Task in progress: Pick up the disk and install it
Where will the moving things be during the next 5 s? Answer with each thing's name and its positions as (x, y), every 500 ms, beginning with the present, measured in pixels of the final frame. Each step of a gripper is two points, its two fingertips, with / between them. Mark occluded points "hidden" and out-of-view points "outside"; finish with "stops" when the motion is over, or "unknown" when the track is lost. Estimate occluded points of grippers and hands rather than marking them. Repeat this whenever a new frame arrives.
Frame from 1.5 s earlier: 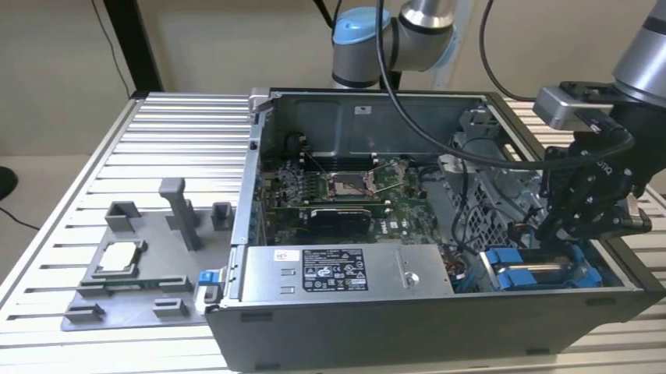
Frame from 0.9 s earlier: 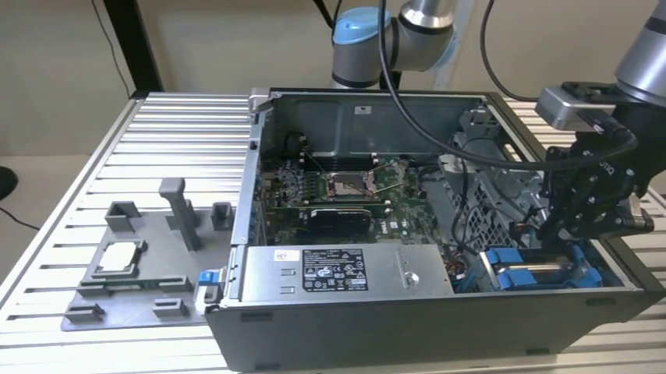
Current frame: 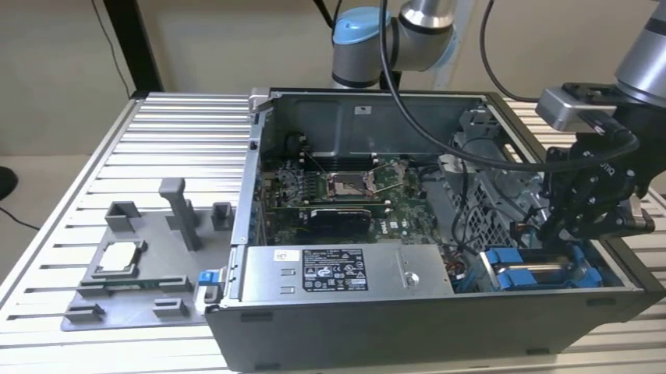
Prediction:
gripper: (547, 240)/(547, 240) (547, 241)/(547, 241) (547, 241)/(547, 241) (547, 242)/(547, 242) (547, 242)/(547, 242) (546, 243)/(546, 243) (545, 244)/(545, 244) (544, 245)/(544, 245) (544, 245)/(544, 245) (531, 213)/(571, 267) (534, 208)/(576, 262)

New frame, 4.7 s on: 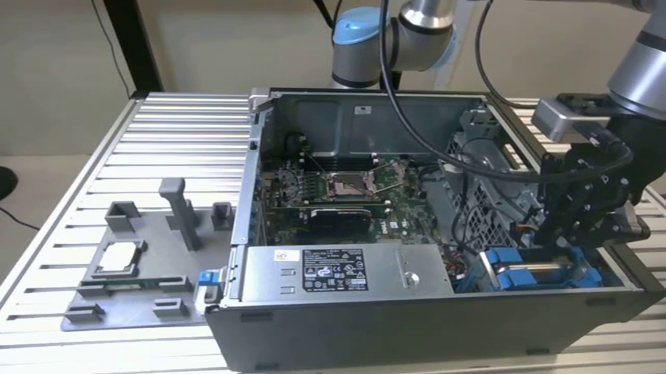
black cable connector: (542, 247) (545, 239) (548, 235) stops
gripper: (531, 213)/(571, 267) (538, 203)/(581, 257) (543, 196)/(588, 250) (544, 196)/(589, 250) (544, 196)/(589, 250) (544, 195)/(589, 250) (541, 188)/(581, 245) (542, 186)/(581, 244) (547, 191)/(588, 252) (550, 191)/(588, 254) (552, 188)/(588, 253)

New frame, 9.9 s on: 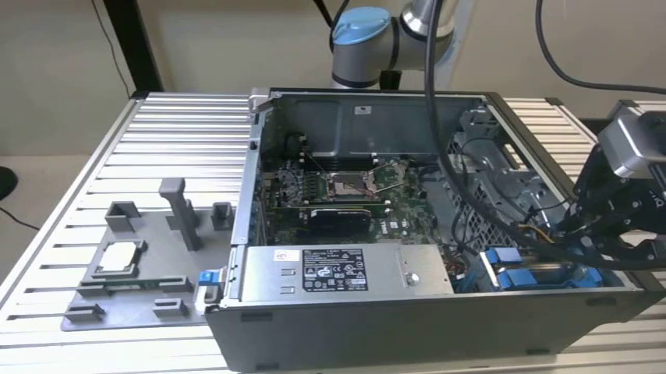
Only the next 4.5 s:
gripper: (560, 196)/(587, 265) (559, 197)/(586, 266) (563, 234)/(563, 234) (564, 234)/(564, 234) (567, 227)/(567, 227) (561, 231)/(561, 231) (554, 235)/(554, 235) (547, 237)/(547, 237) (541, 239)/(541, 239) (540, 239)/(540, 239)

